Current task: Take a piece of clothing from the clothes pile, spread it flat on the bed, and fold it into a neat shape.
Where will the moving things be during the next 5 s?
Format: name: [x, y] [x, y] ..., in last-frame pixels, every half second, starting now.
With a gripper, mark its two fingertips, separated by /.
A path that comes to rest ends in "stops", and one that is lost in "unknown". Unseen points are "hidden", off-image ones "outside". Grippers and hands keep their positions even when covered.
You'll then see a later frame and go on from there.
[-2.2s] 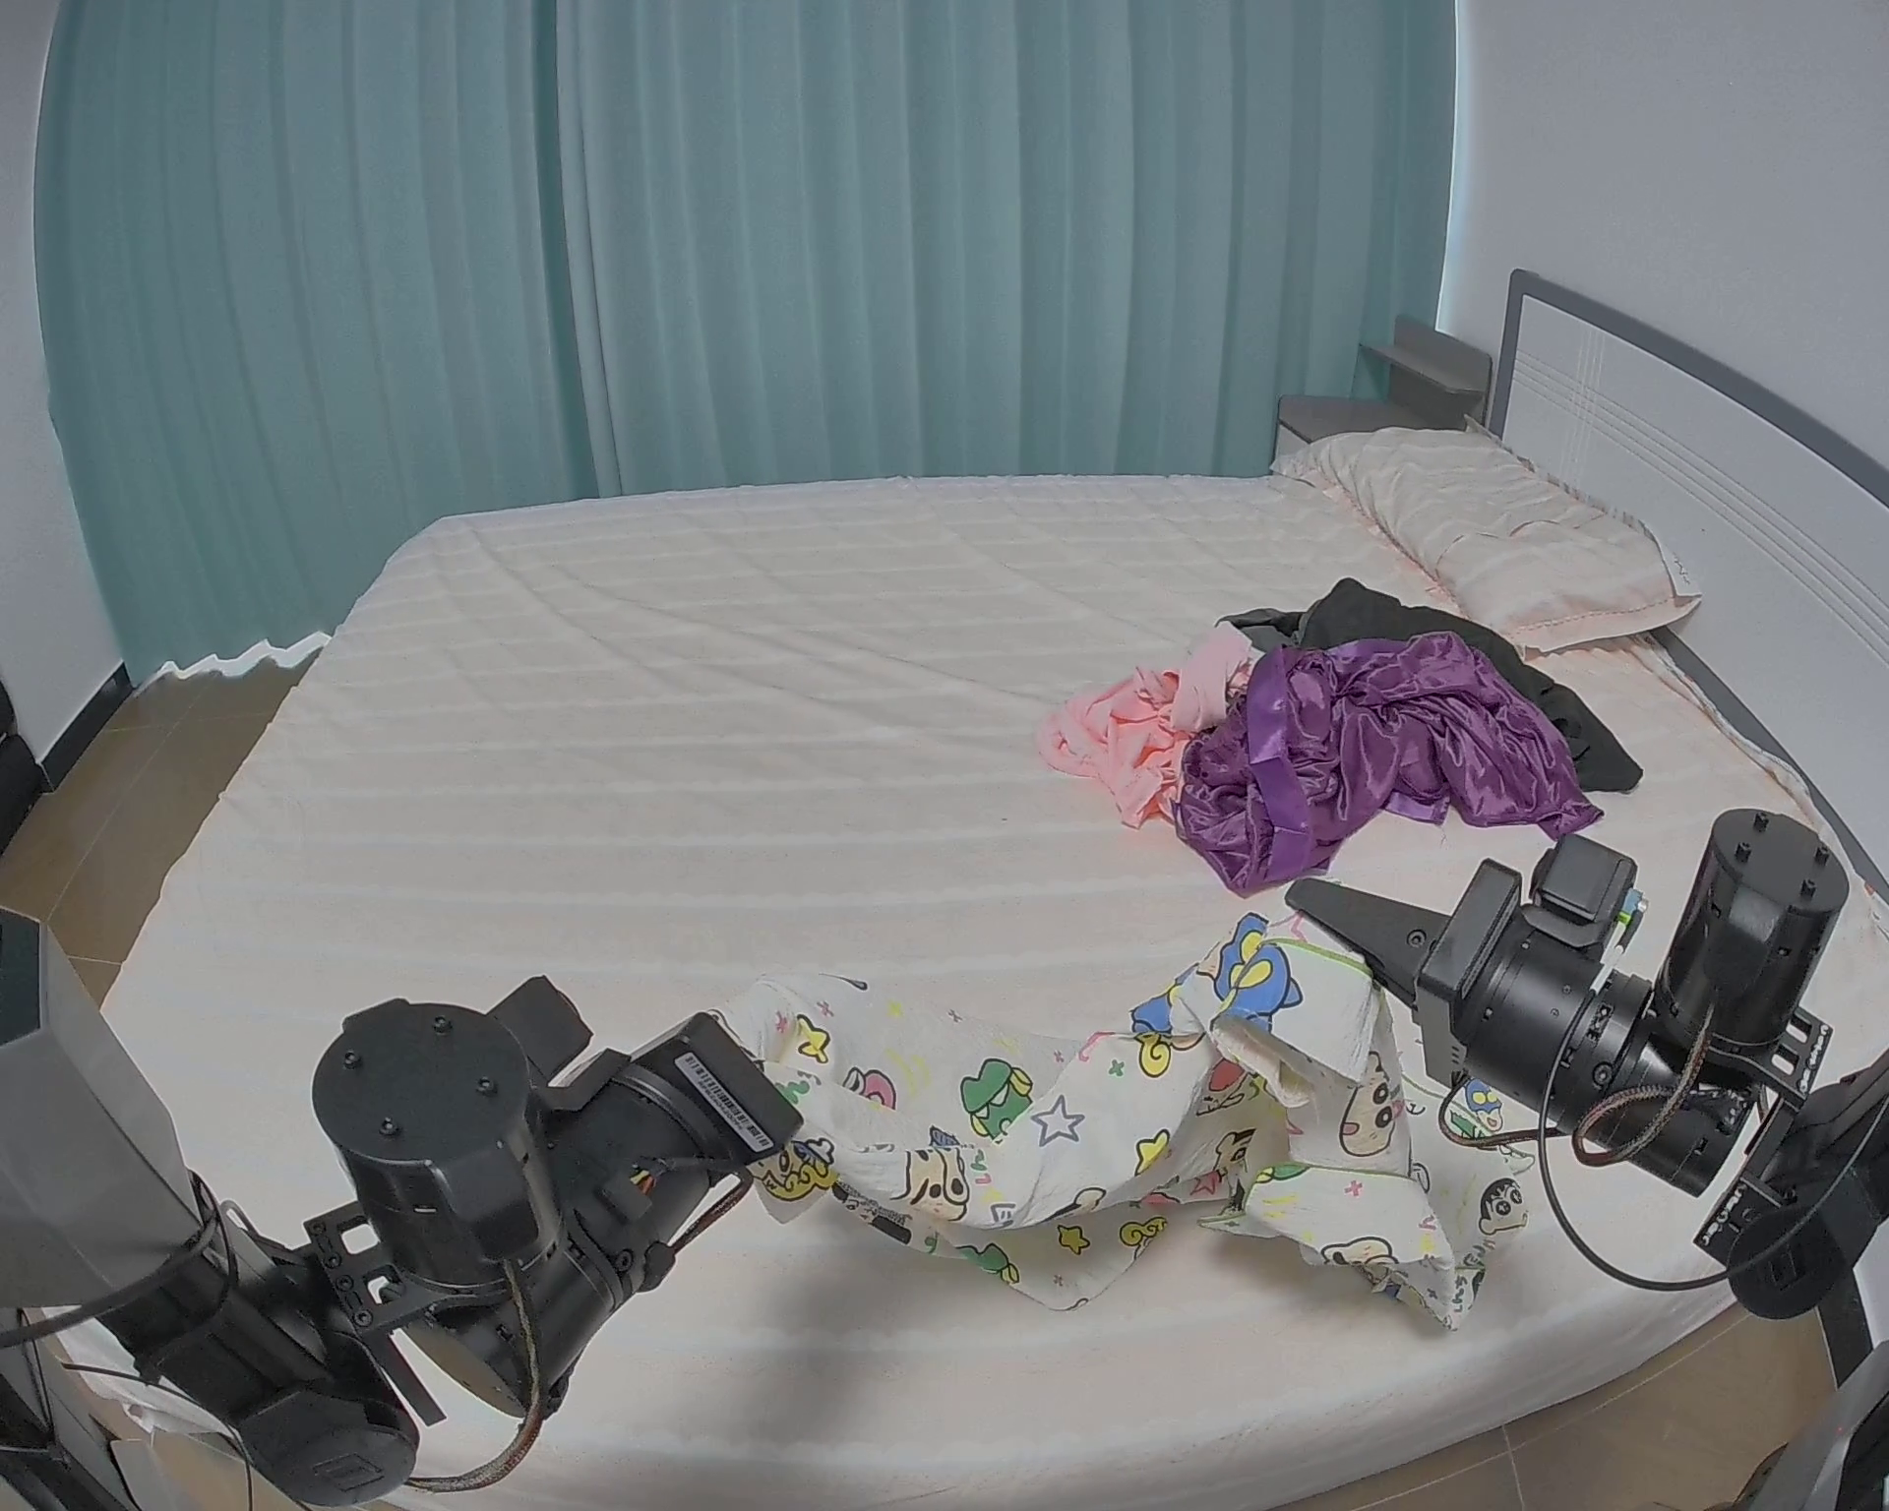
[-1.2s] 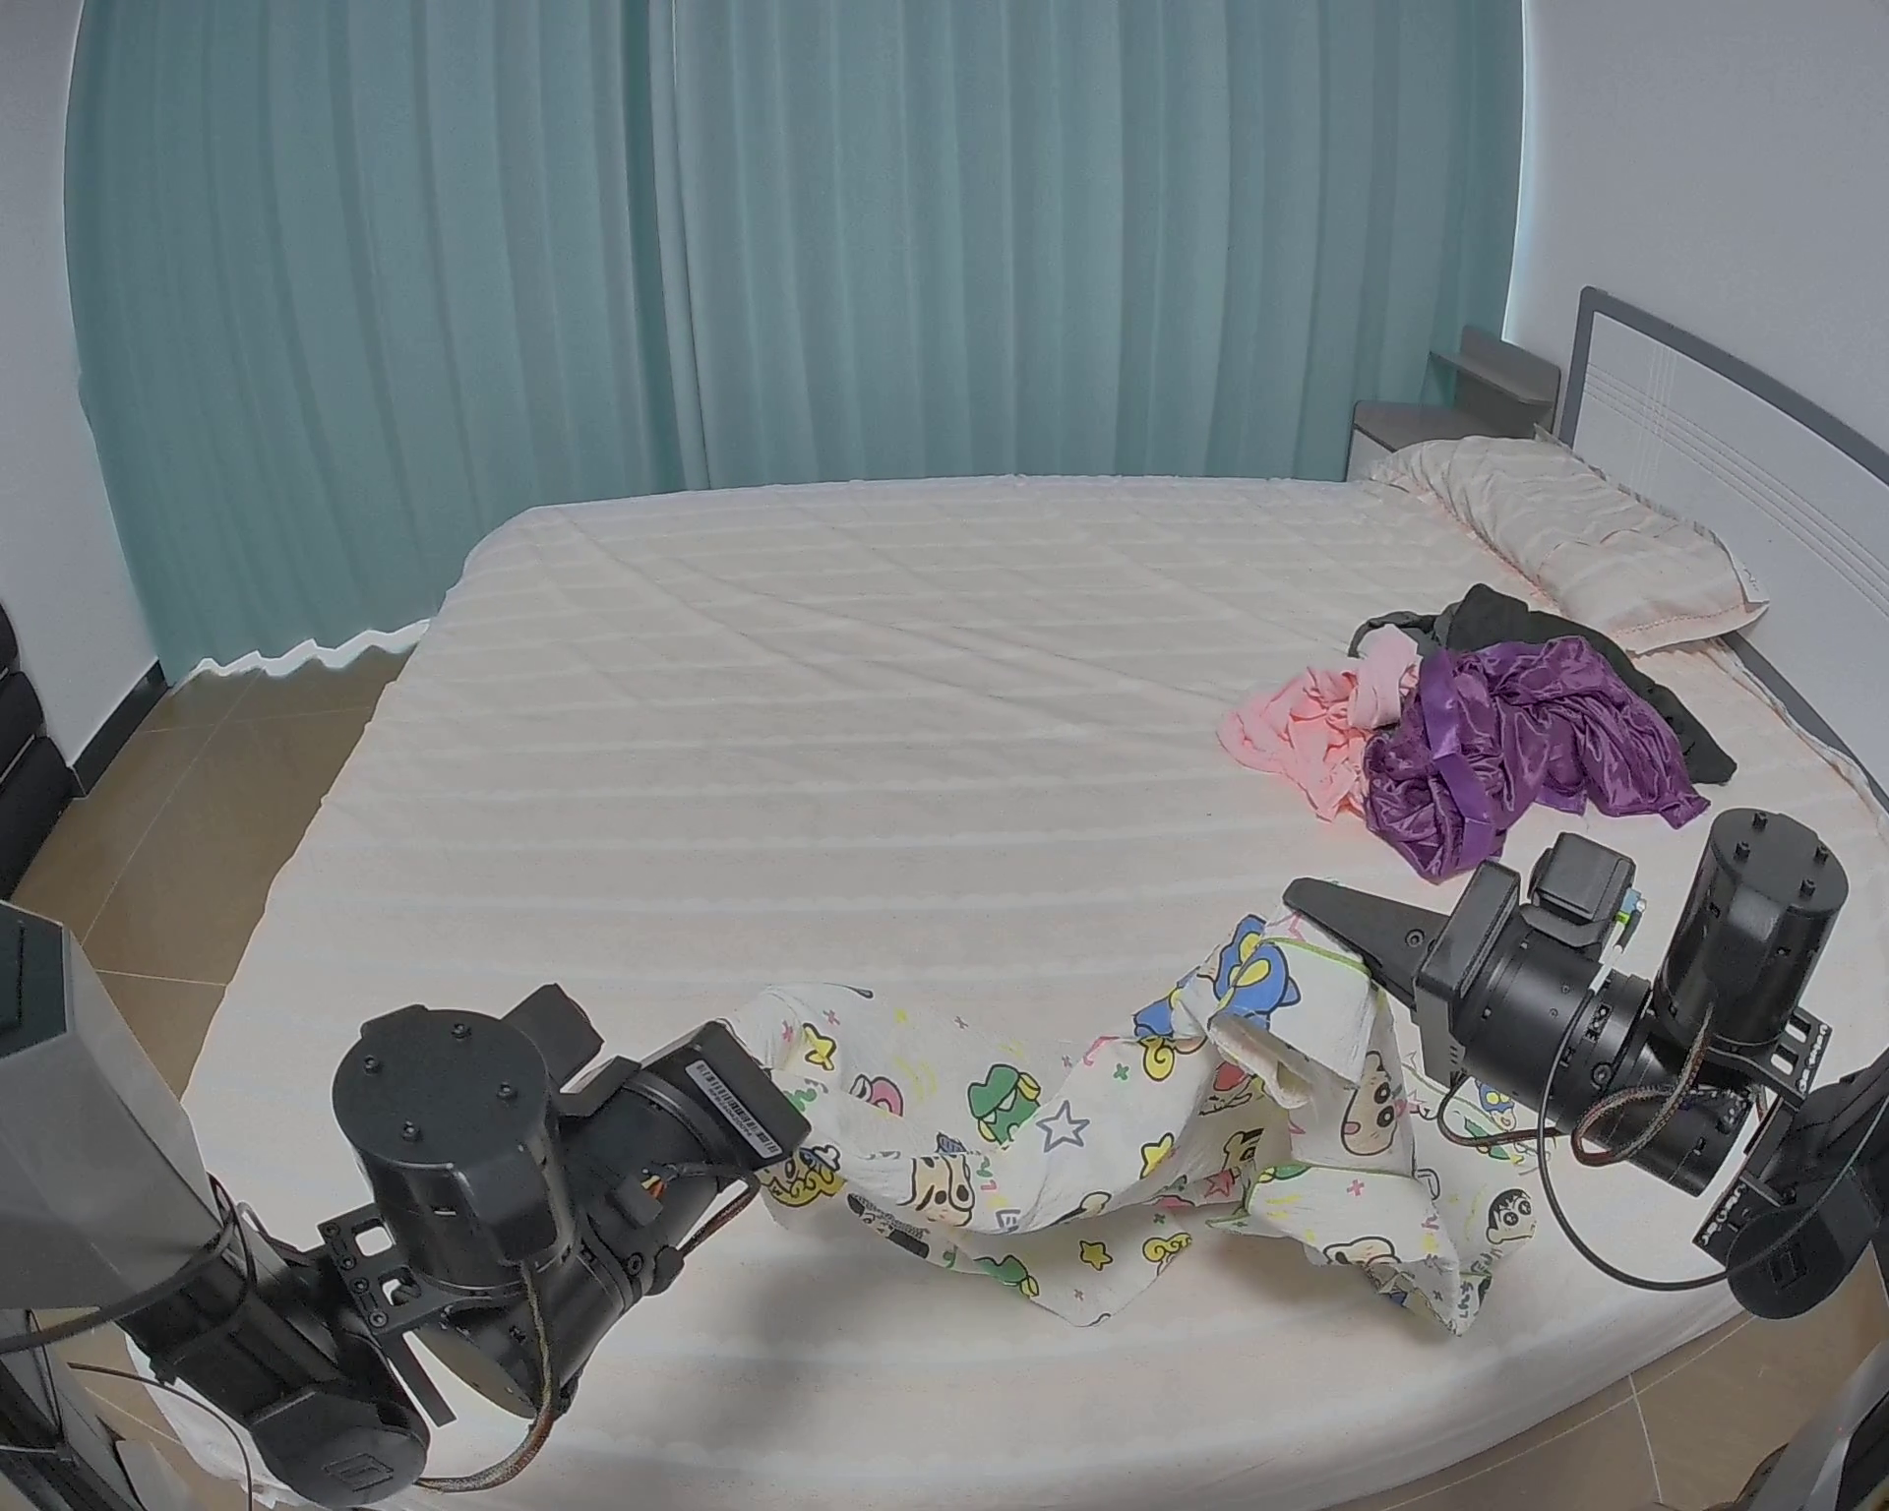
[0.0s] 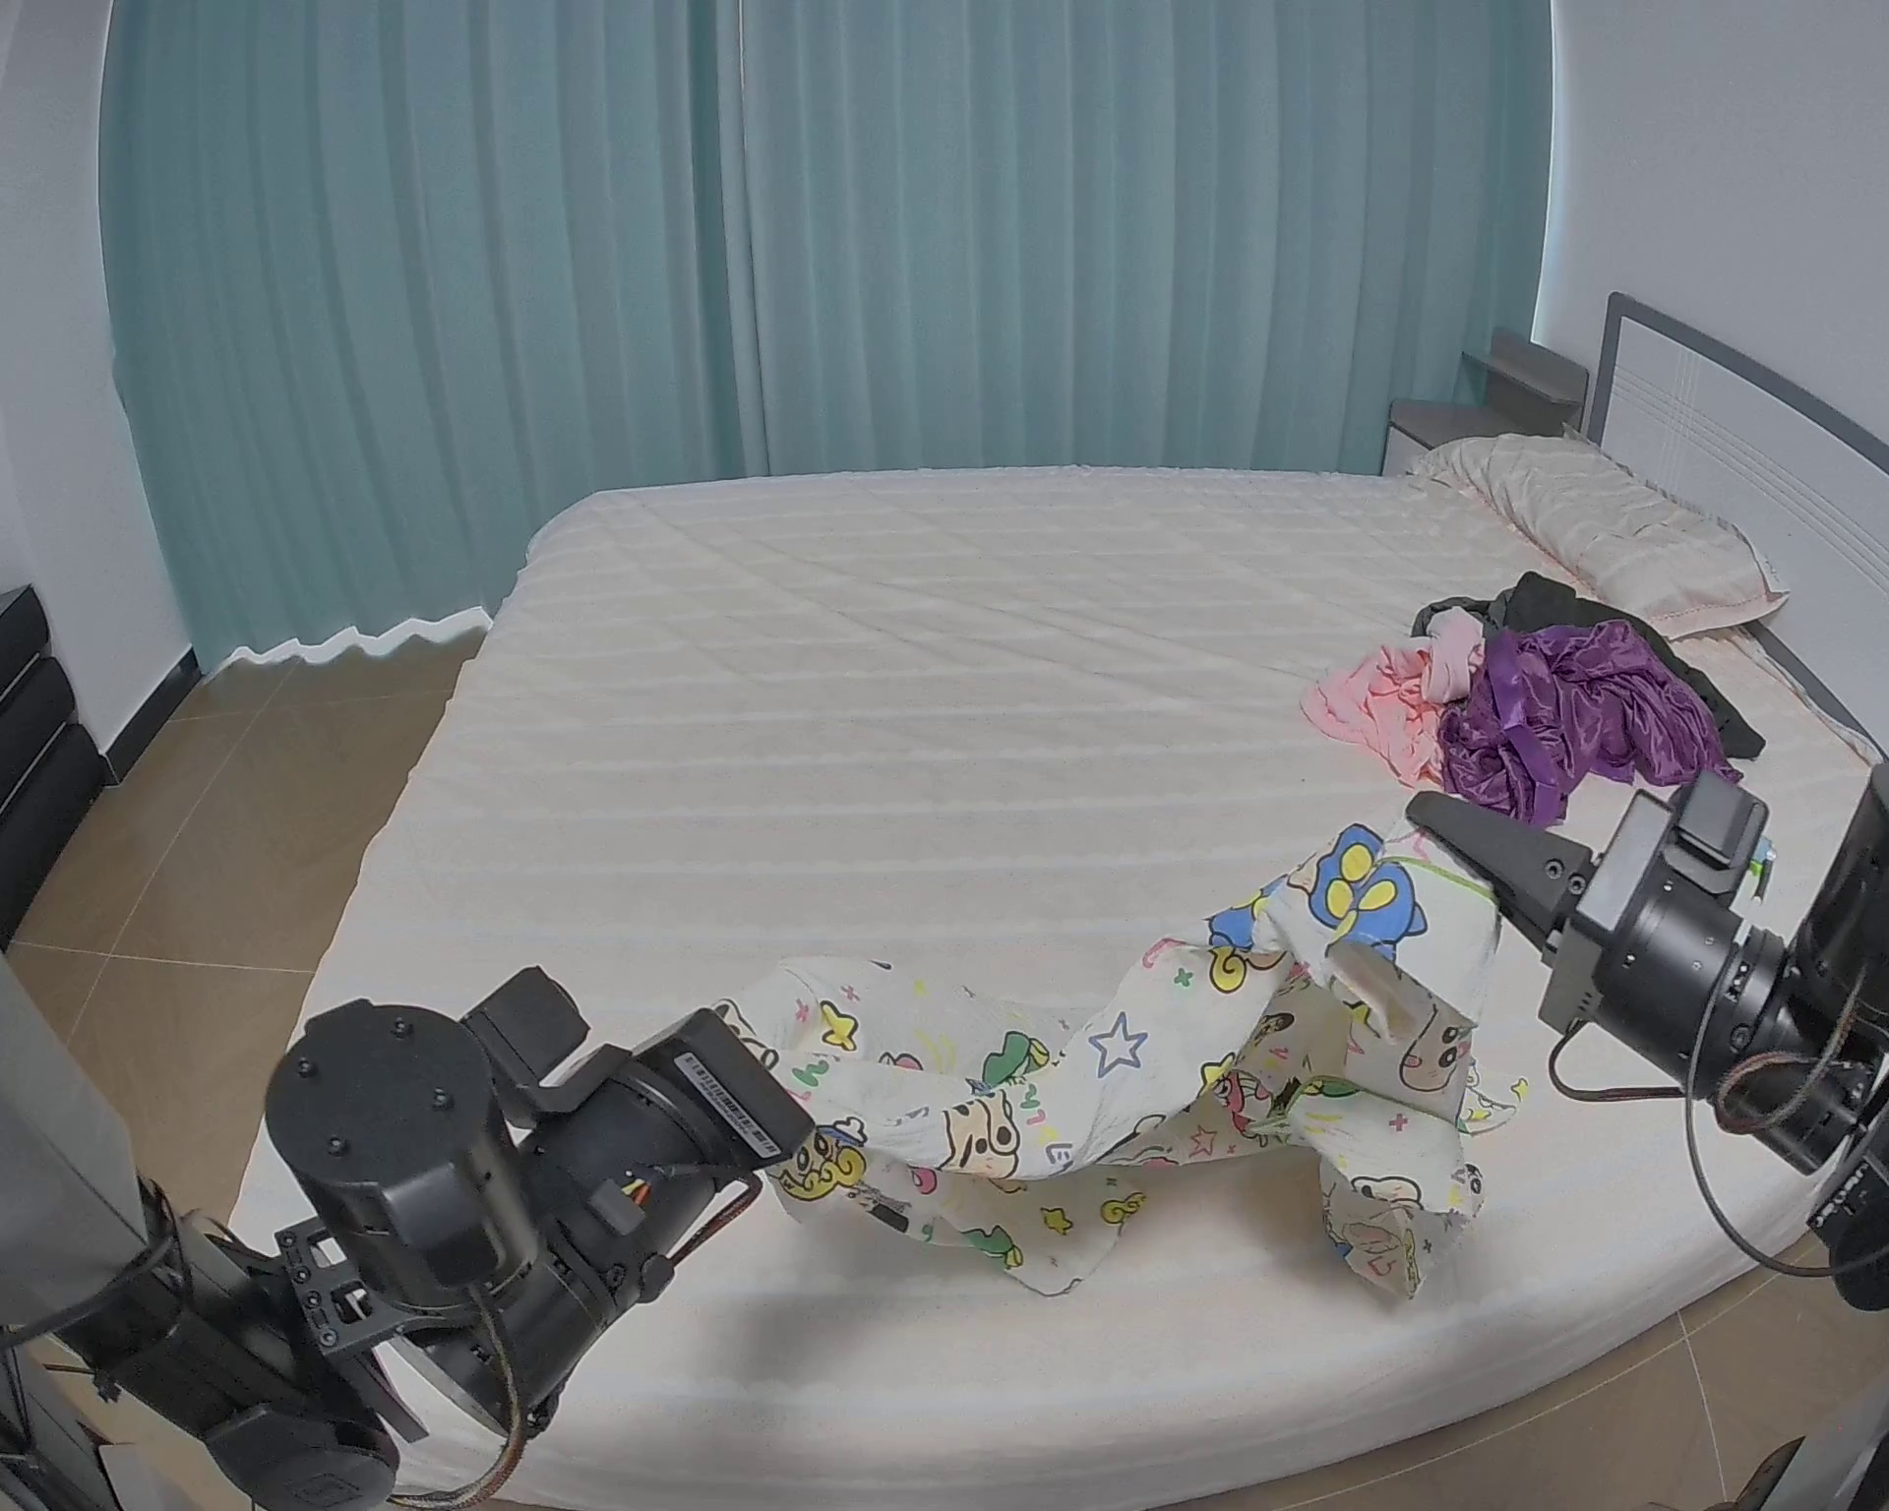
white cartoon-print pajama shirt: [1166, 1086] [1250, 1052] [1268, 1016] [1229, 989] [1159, 1018] [1141, 1087] [1134, 1140] [1121, 1145] [1108, 1150] stops
robot's left gripper: [788, 982]/[793, 979] [691, 871]/[696, 868] [547, 764]/[552, 760] [622, 761]/[627, 757] [751, 778]/[755, 774] [776, 855]/[780, 852] [790, 886]/[794, 883] [746, 944]/[804, 897] [645, 933]/[730, 851] [611, 949]/[693, 867] [594, 956]/[672, 867]
robot's right gripper: [1417, 808]/[1417, 814] [1710, 693]/[1705, 701] outside [1618, 406]/[1618, 415] [1426, 540]/[1428, 546] [1341, 654]/[1345, 659] [1303, 726]/[1307, 730] [1261, 742]/[1301, 792] [1290, 675]/[1332, 779] [1315, 703]/[1323, 824] [1371, 677]/[1384, 793]

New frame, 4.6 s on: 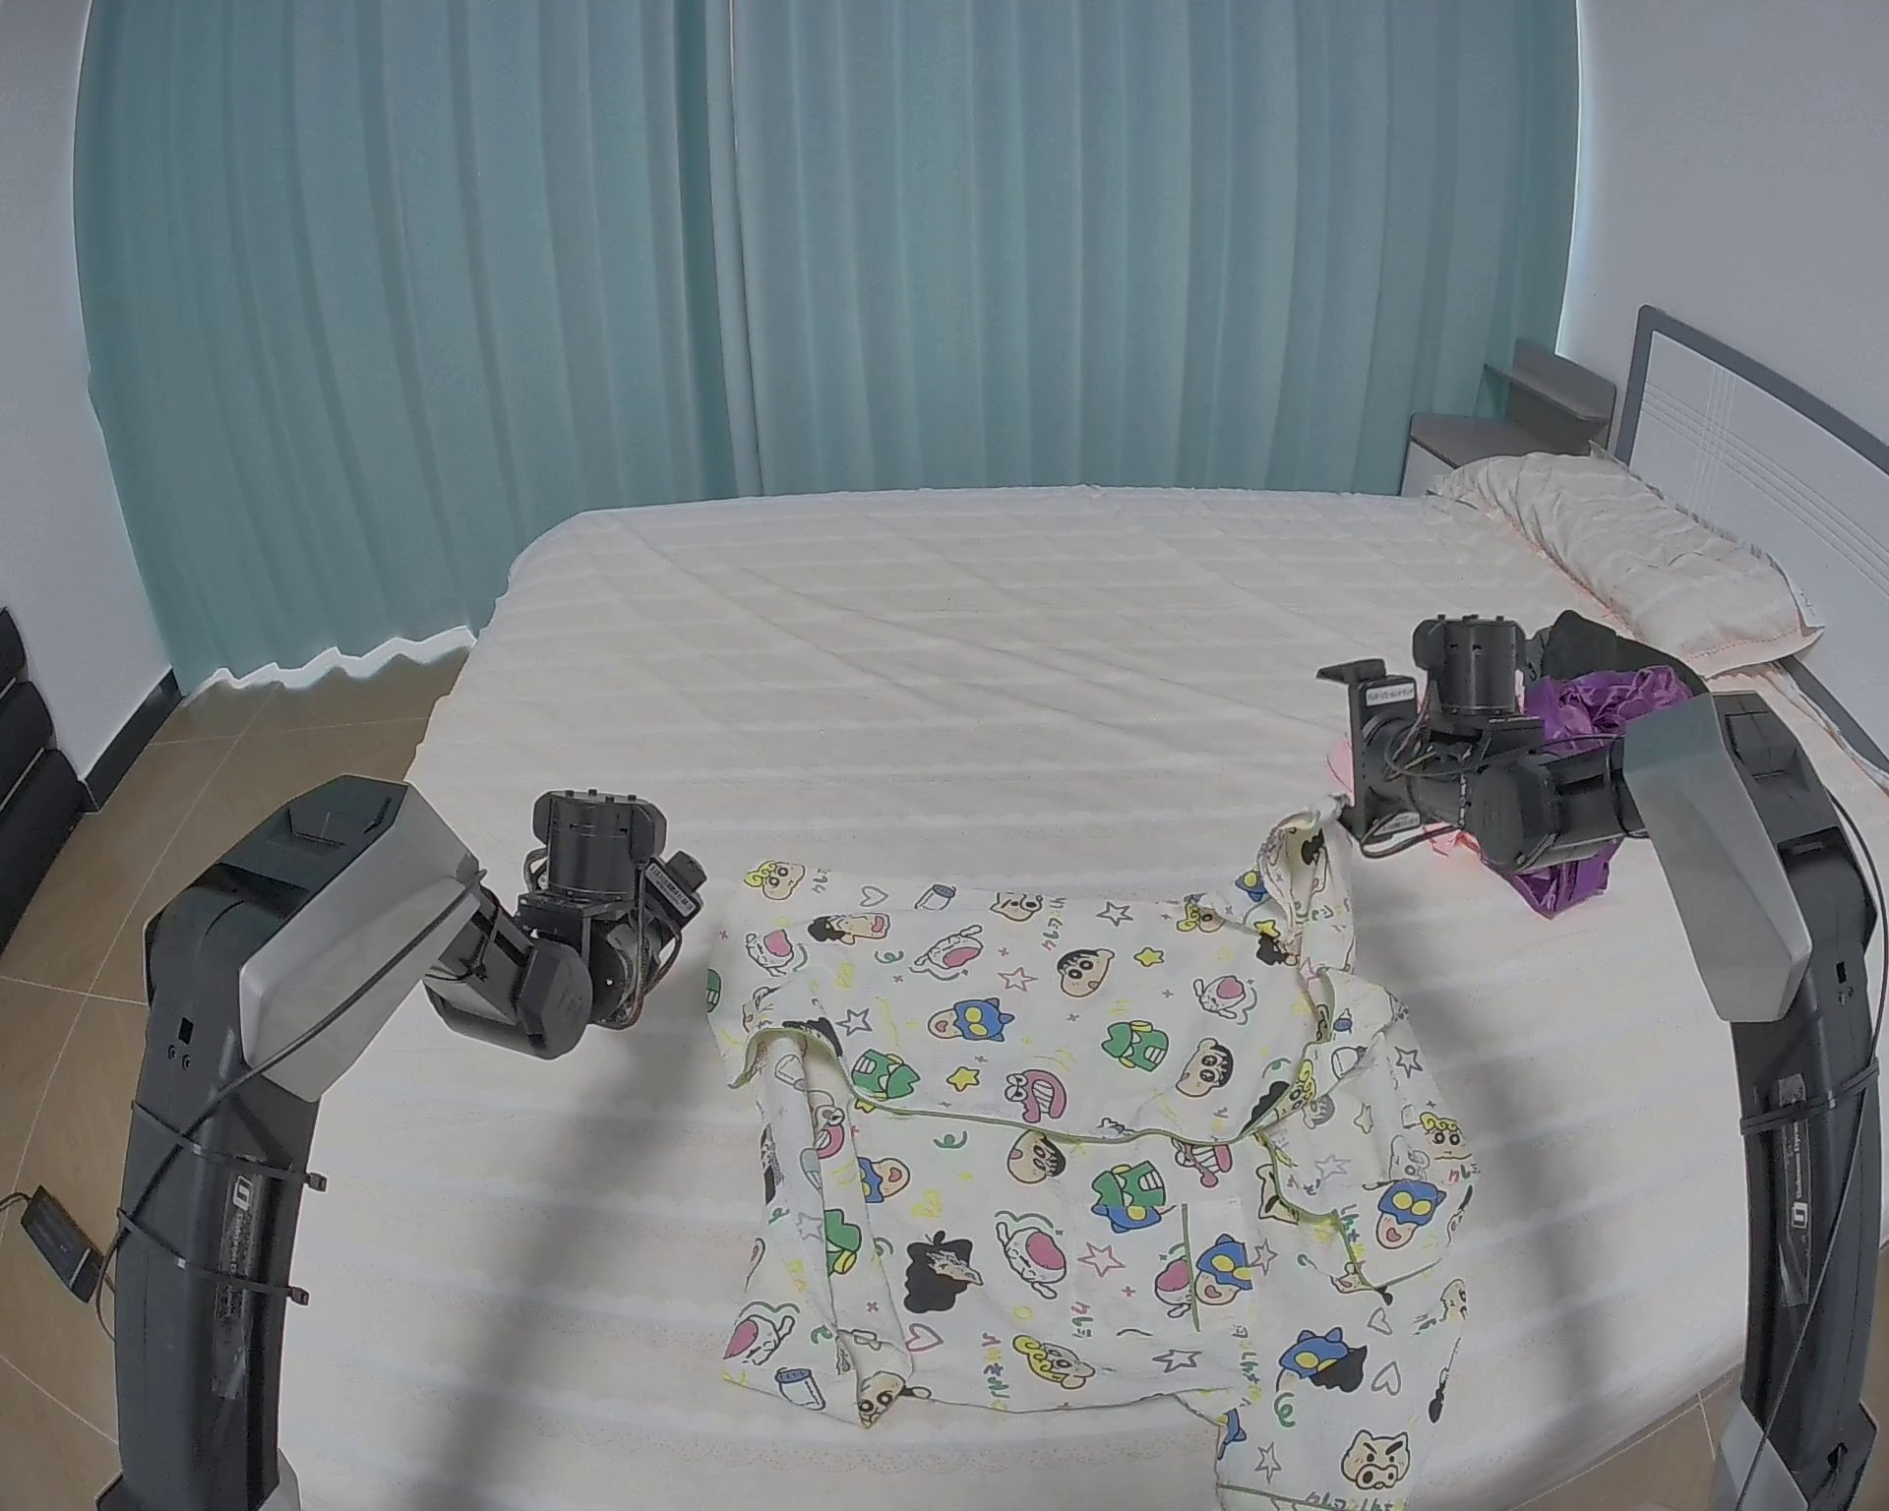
robot's left gripper: [605, 952]/[686, 870] [594, 961]/[672, 871] [600, 1029]/[677, 923] [672, 1090]/[736, 968] [682, 1120]/[745, 1004] [681, 1131]/[745, 1017] [681, 1133]/[745, 1019] stops
robot's right gripper: [1332, 679]/[1338, 800] [1361, 721]/[1388, 832] [1378, 923]/[1450, 987] [1402, 1053]/[1477, 1077] [1375, 1078]/[1450, 1100] [1403, 1050]/[1480, 1083] [1377, 1069]/[1465, 1089] [1383, 1086]/[1414, 1091] [1434, 1072]/[1438, 1073] [1500, 1066]/[1504, 1068] [1524, 1049]/[1529, 1051]

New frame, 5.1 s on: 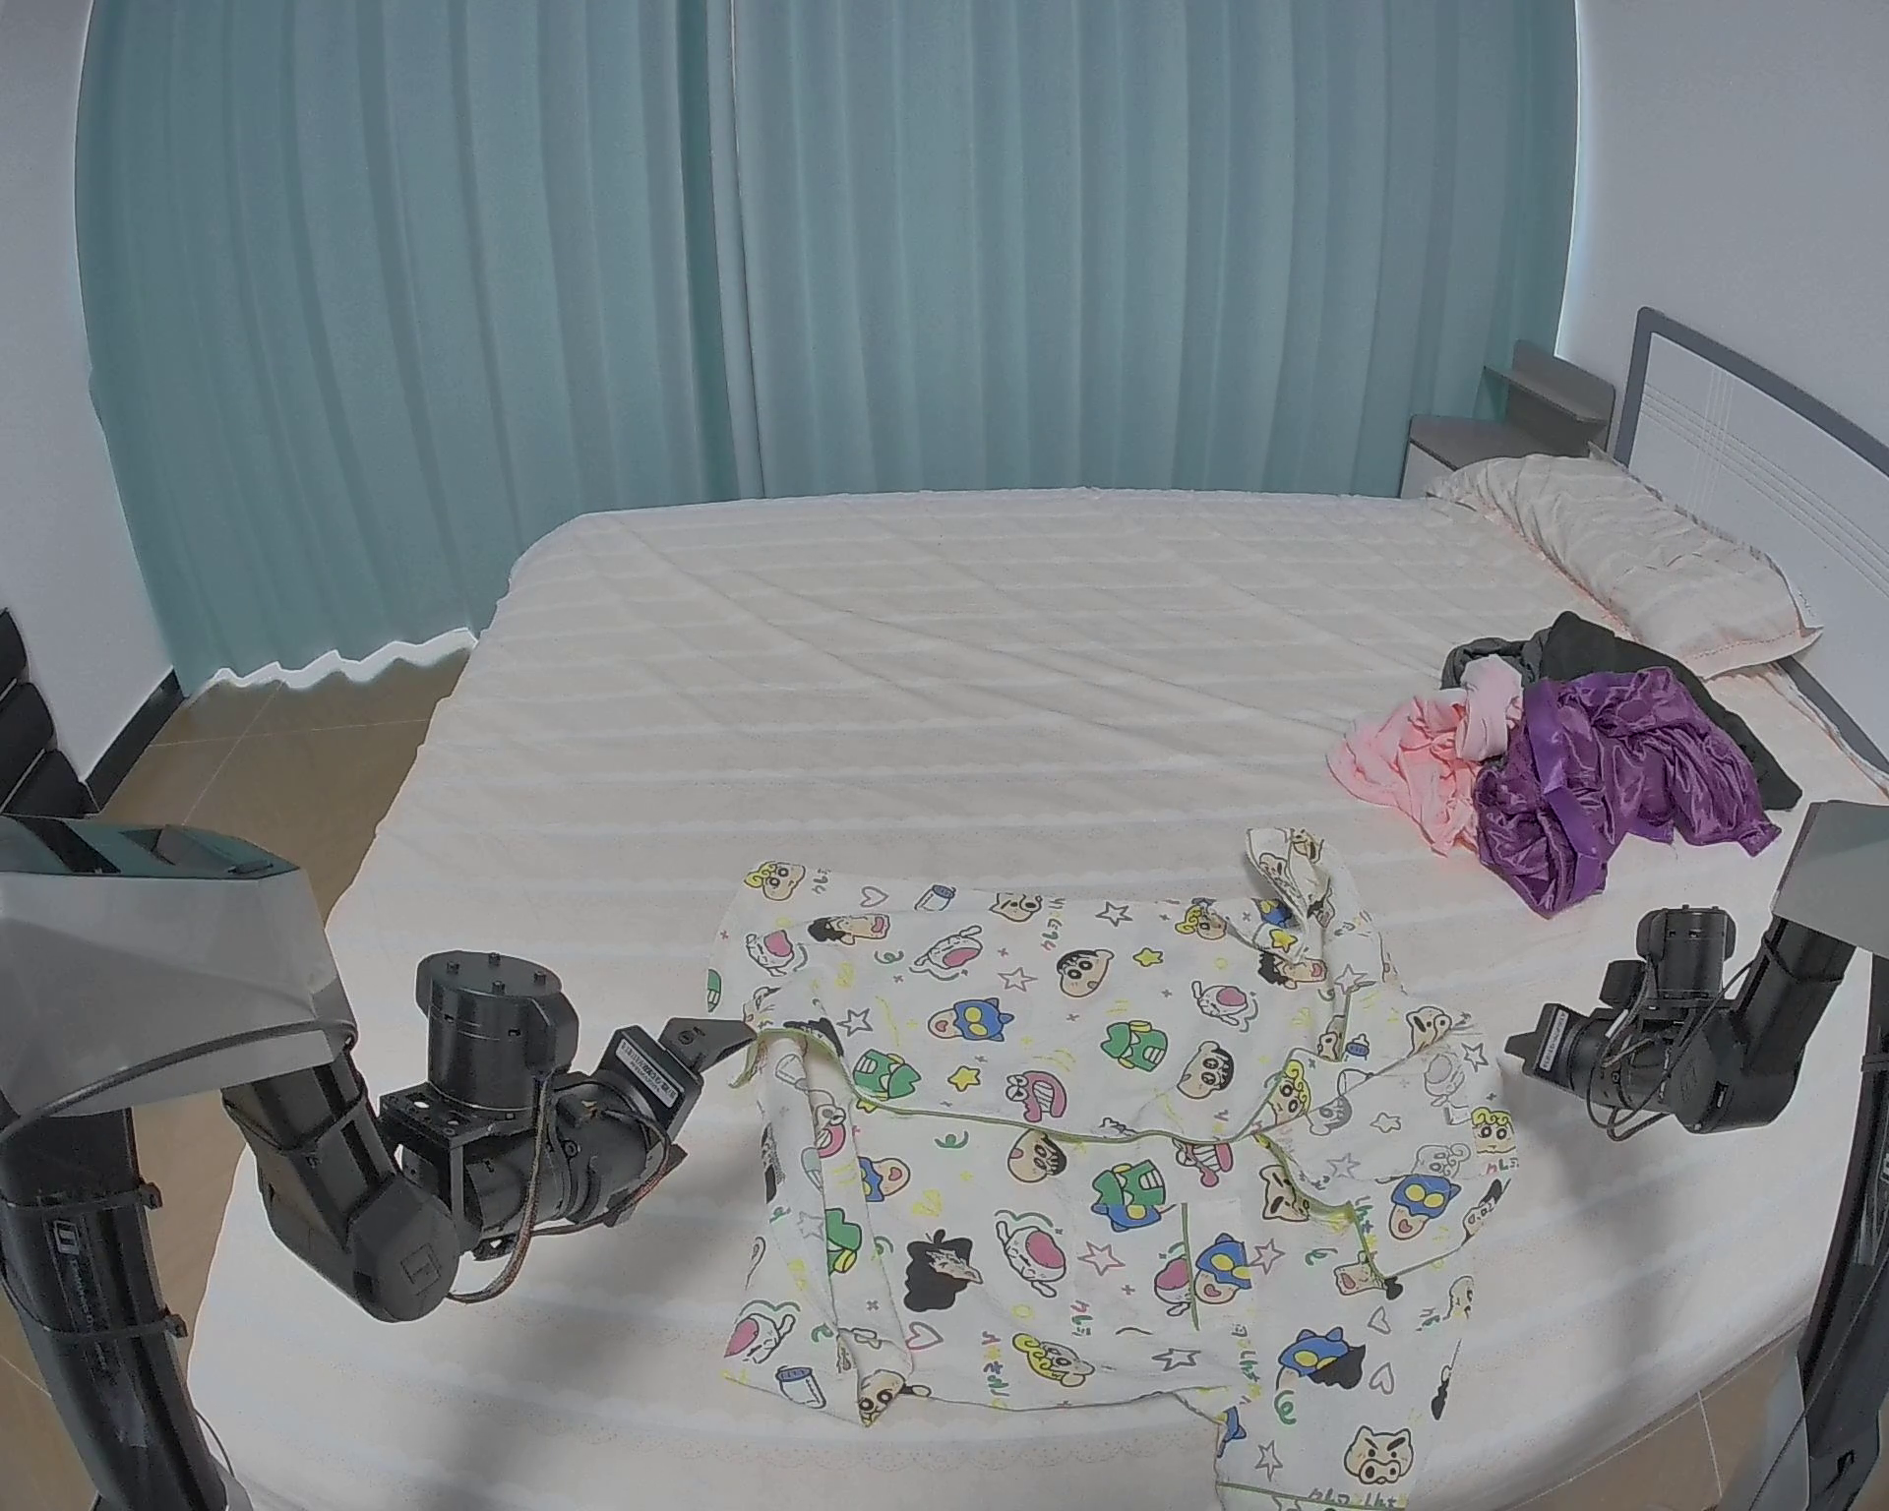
robot's left gripper: [680, 1146]/[746, 1034] [681, 1146]/[747, 1035] [680, 1146]/[746, 1035] [675, 1153]/[743, 1043] [685, 1182]/[772, 1090] [733, 1220]/[855, 1166] [758, 1211]/[856, 1175] [789, 1197]/[795, 1195] [683, 1161]/[689, 1160] [593, 1178]/[598, 1177] [591, 1185]/[612, 1178]
robot's right gripper: [1513, 1046]/[1533, 1055] [1442, 1069]/[1520, 1098] [1485, 1089]/[1489, 1091] [1542, 1055]/[1546, 1056] [1552, 1037]/[1556, 1039] stops

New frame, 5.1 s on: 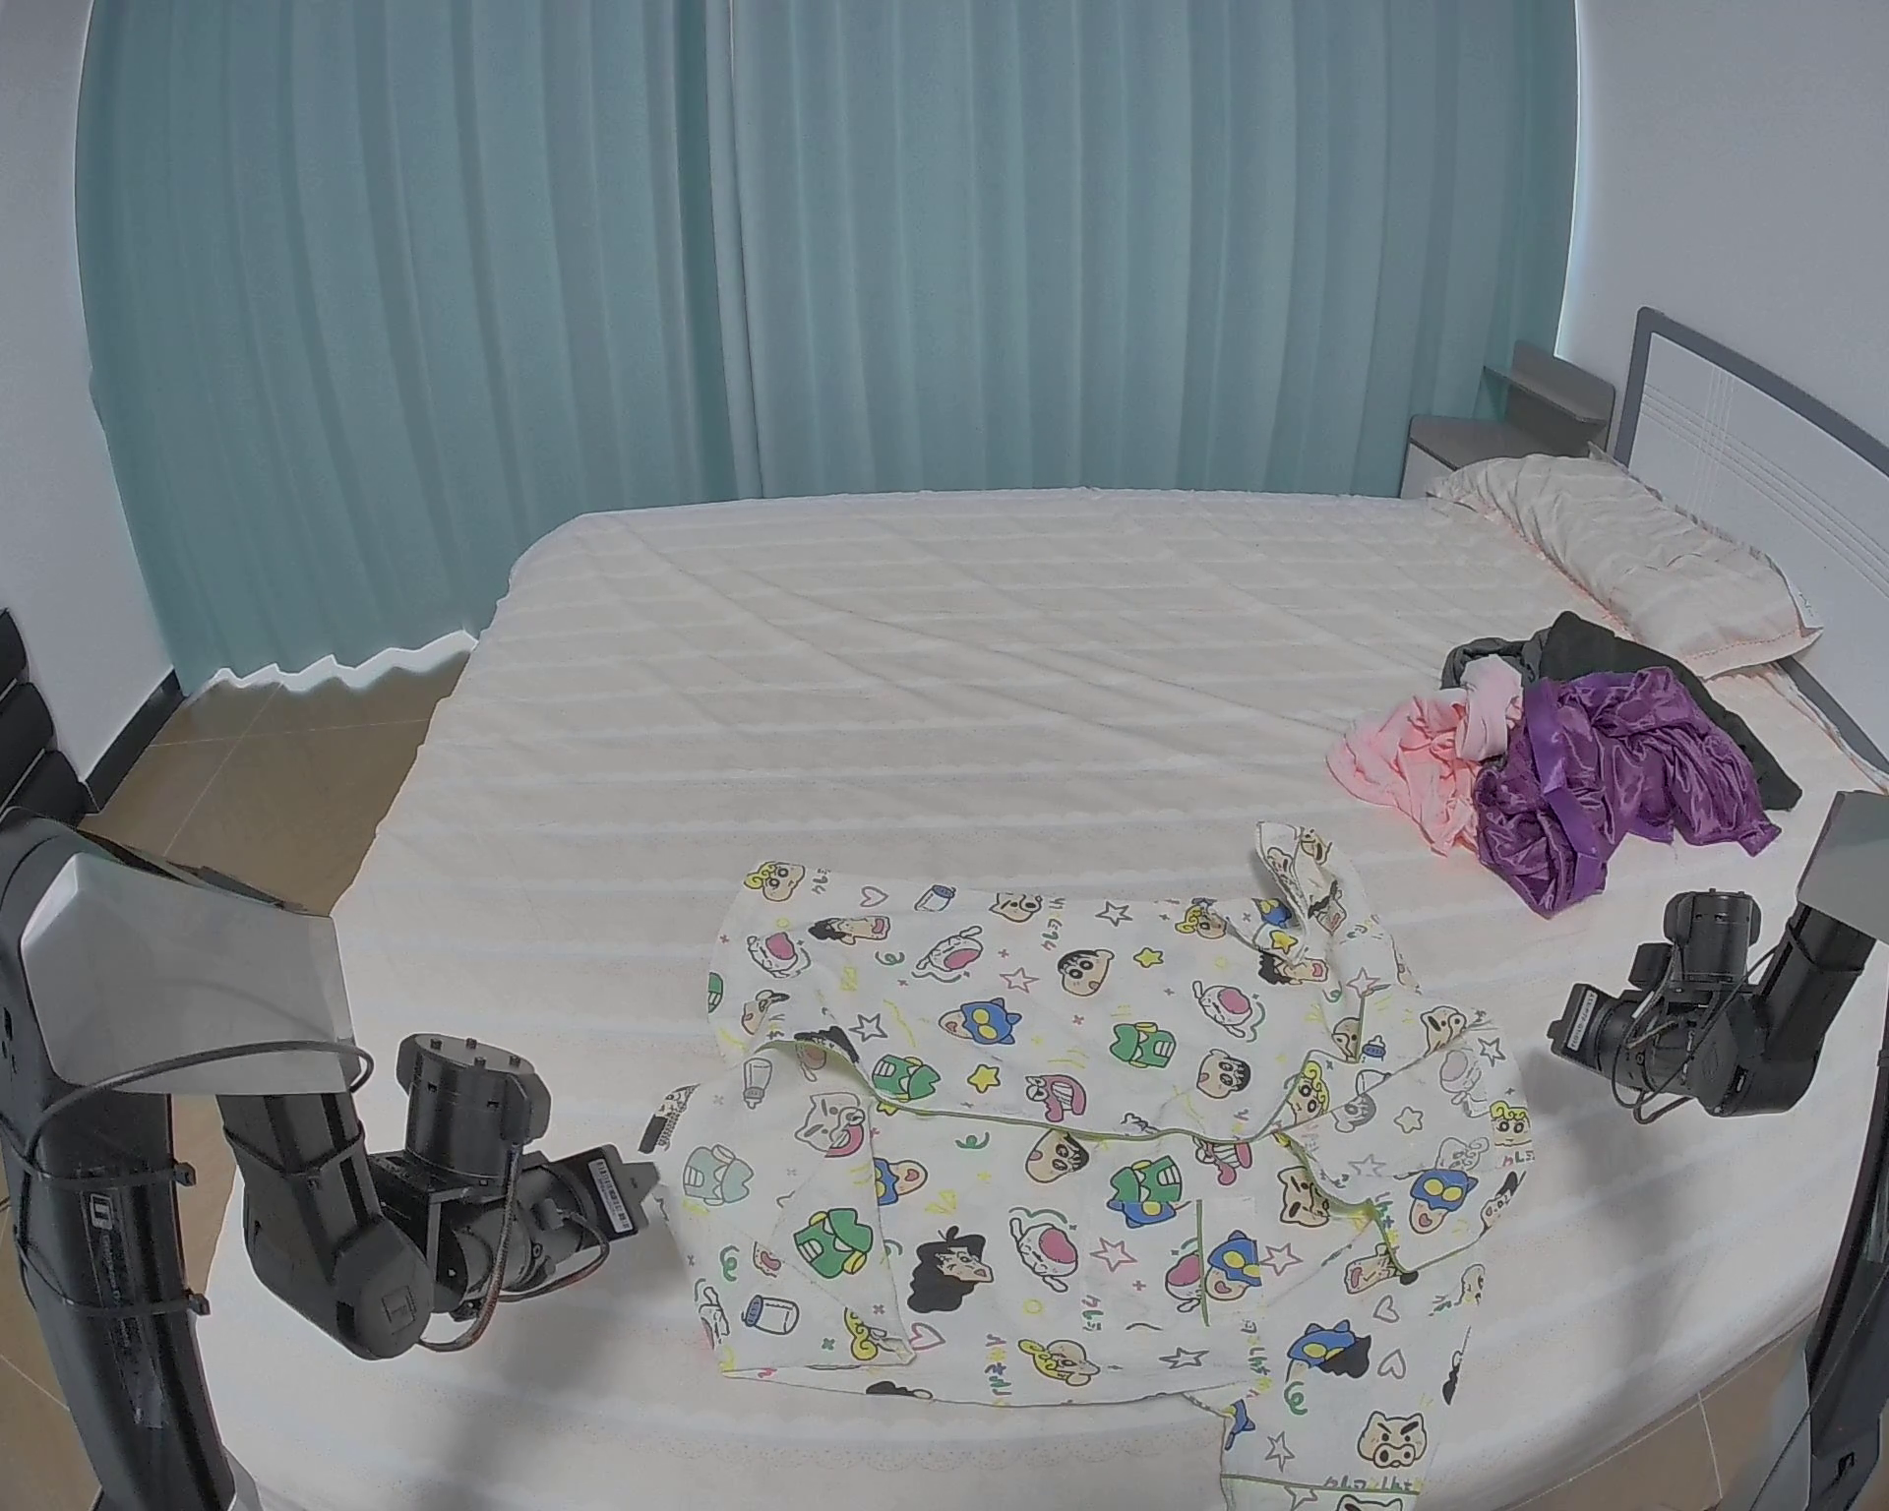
robot's left gripper: [580, 1193]/[647, 1172] [671, 1244]/[805, 1219] [687, 1241]/[828, 1214] [658, 1263]/[801, 1238] [703, 1258]/[727, 1255] [674, 1273]/[680, 1272] [582, 1343]/[589, 1343] [555, 1364]/[561, 1364] [599, 1248]/[605, 1246] [675, 1112]/[681, 1110] [648, 1102]/[762, 1084]

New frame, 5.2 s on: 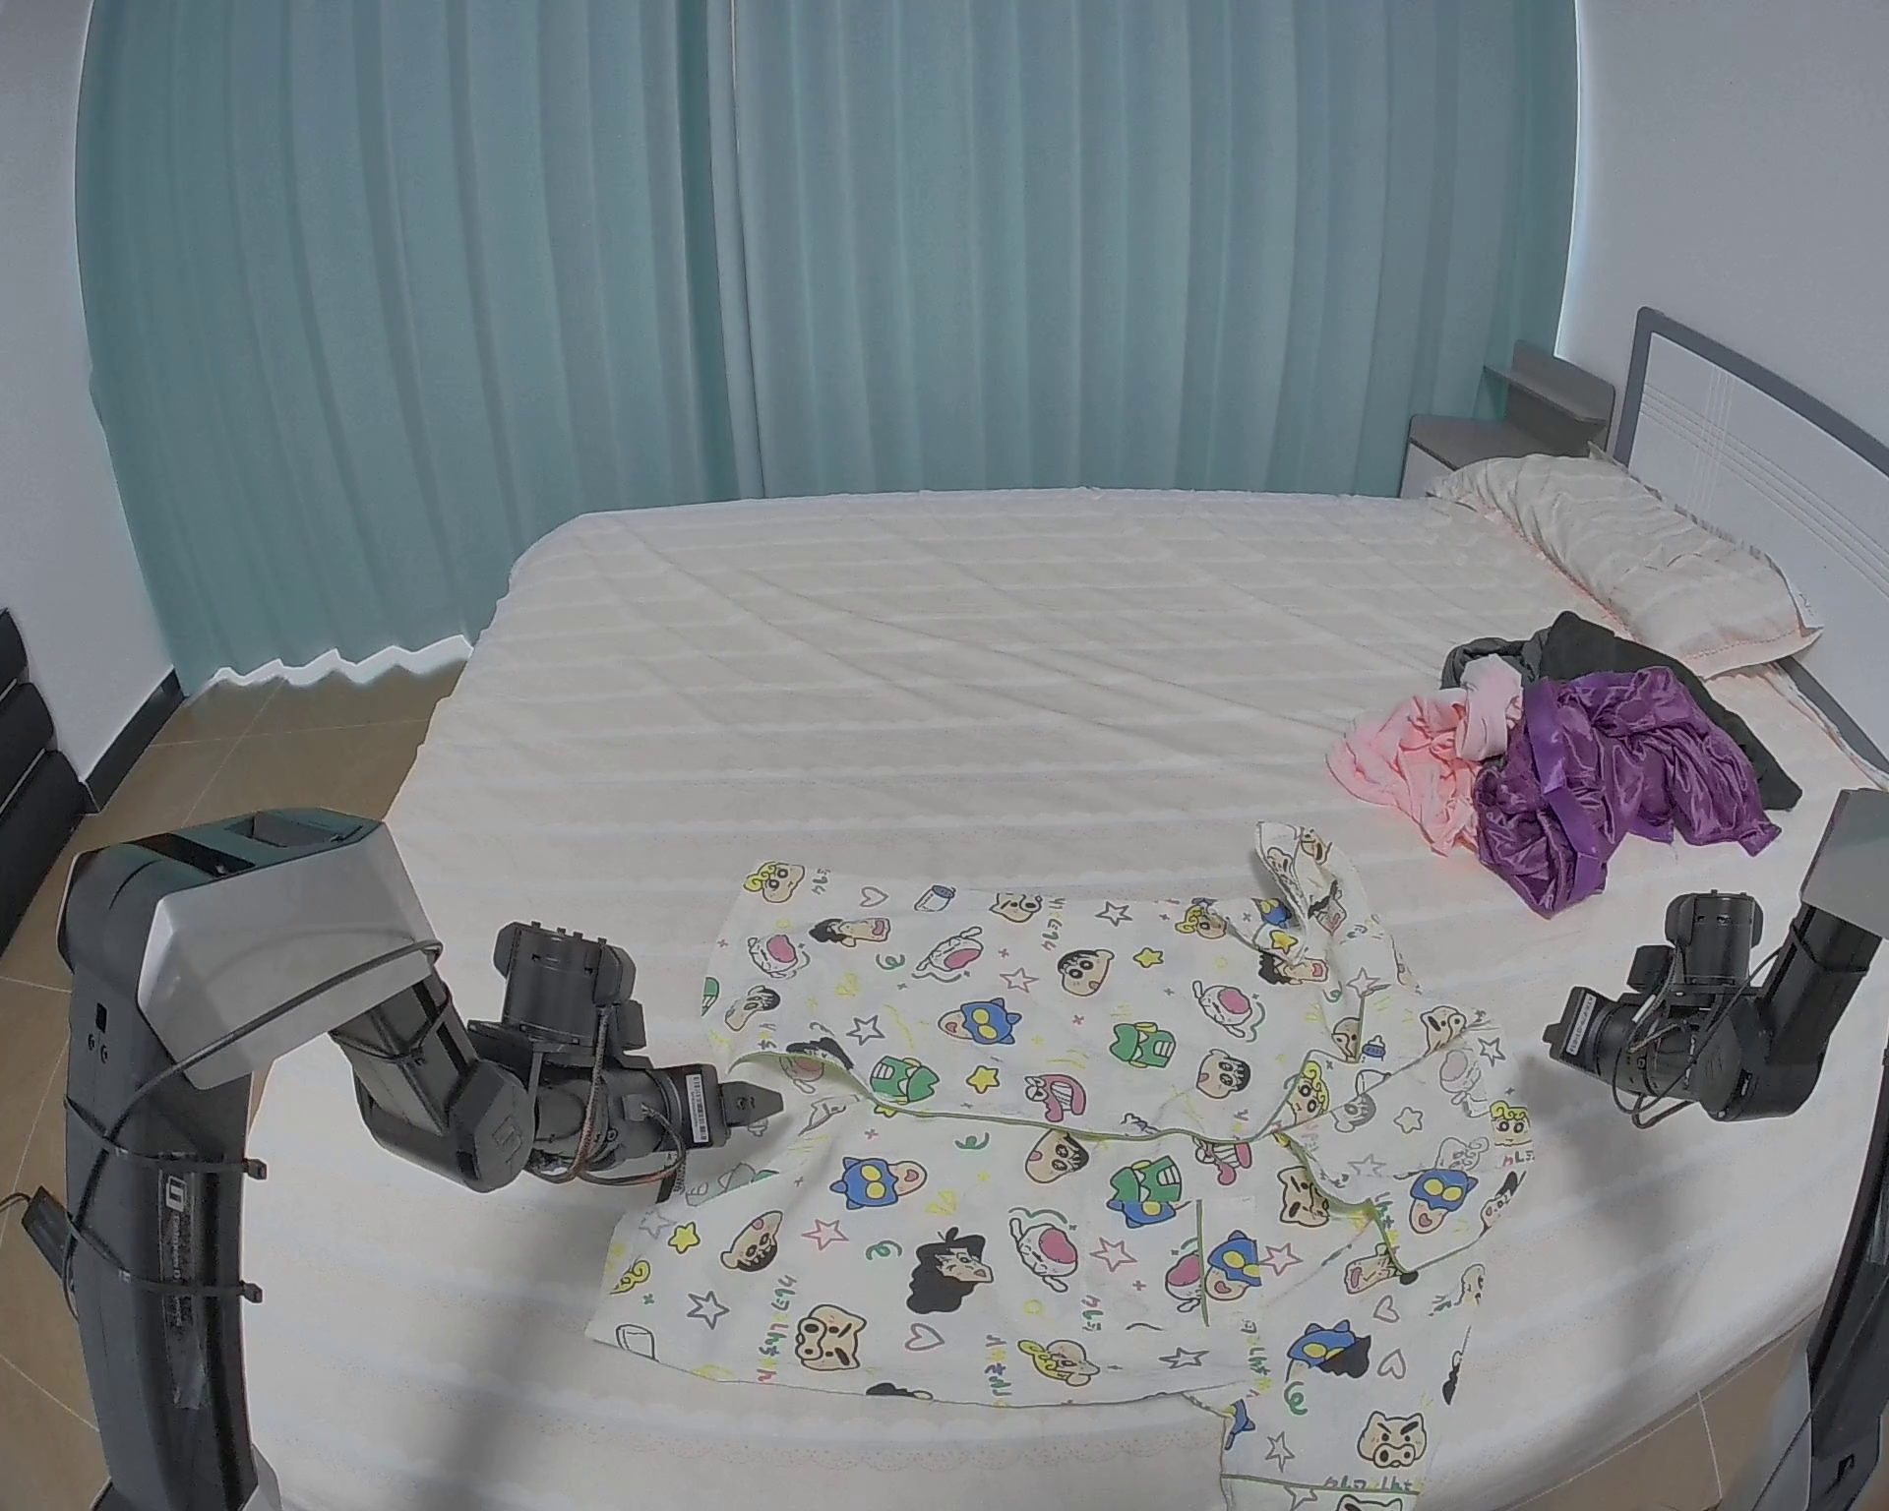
robot's left gripper: [659, 1113]/[772, 1101] [705, 1128]/[726, 1126] [641, 1133]/[646, 1132] [601, 1095]/[693, 1061] [742, 1058]/[833, 966] [770, 1074]/[870, 992] [739, 1040]/[796, 993] [731, 1019]/[736, 1016] [665, 1052]/[764, 991] [632, 1082]/[734, 1010] [670, 1177]/[788, 1162]

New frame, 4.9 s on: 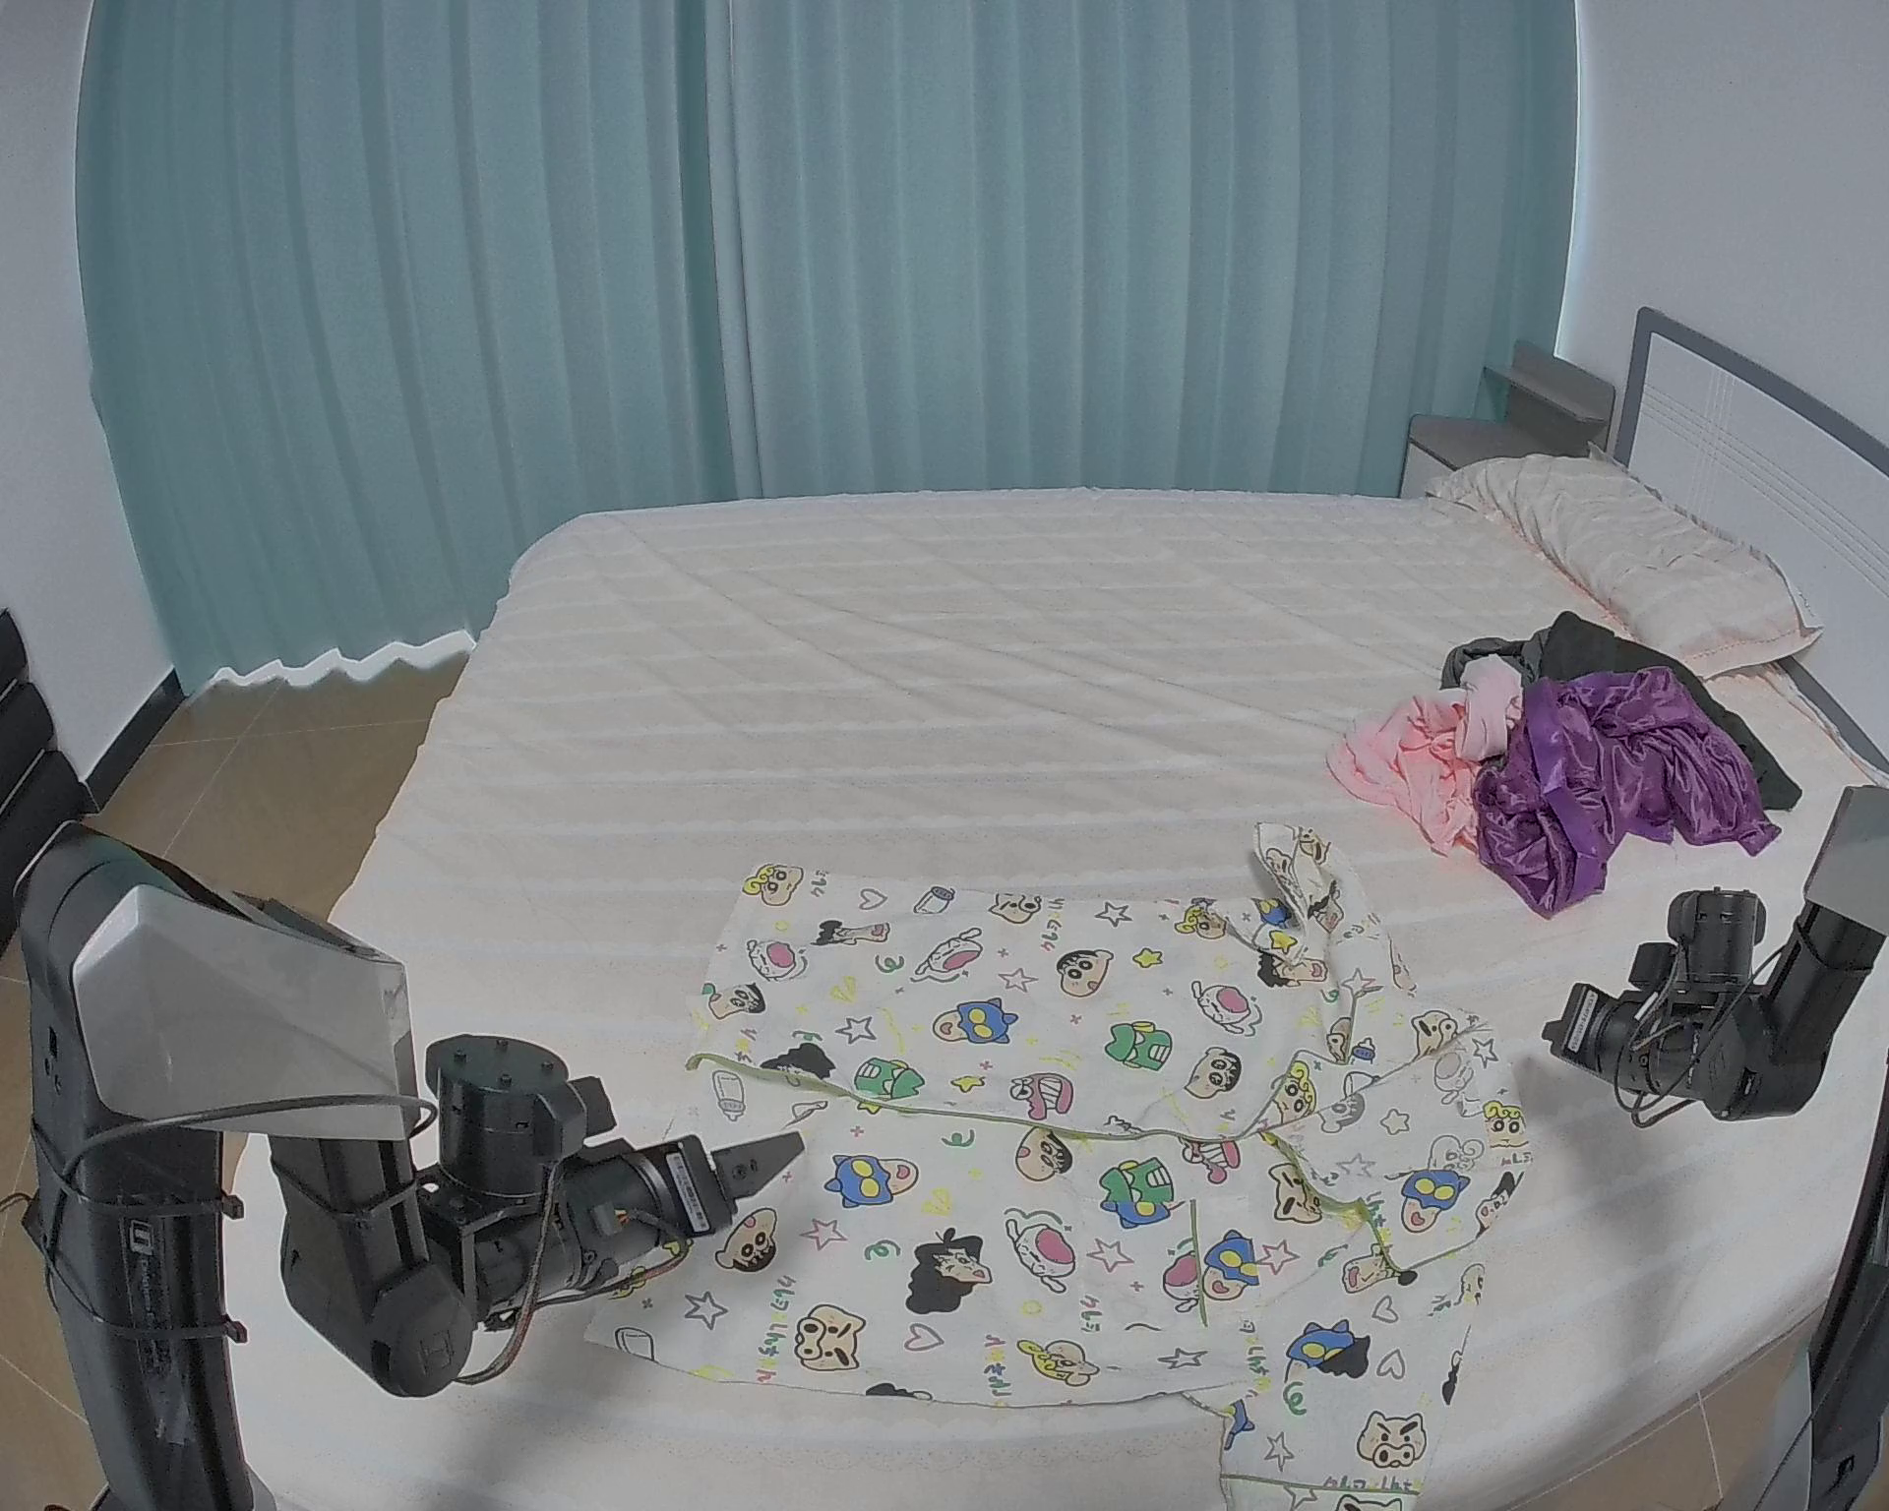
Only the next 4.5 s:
robot's left gripper: [674, 1165]/[787, 1136] [653, 1206]/[771, 1206] [688, 1229]/[736, 1229] [723, 1245]/[728, 1245] [654, 1214]/[756, 1209] [655, 1219]/[765, 1213] [706, 1227]/[711, 1227] [743, 1244]/[749, 1245] [818, 1281]/[824, 1282] [773, 1304]/[911, 1333]

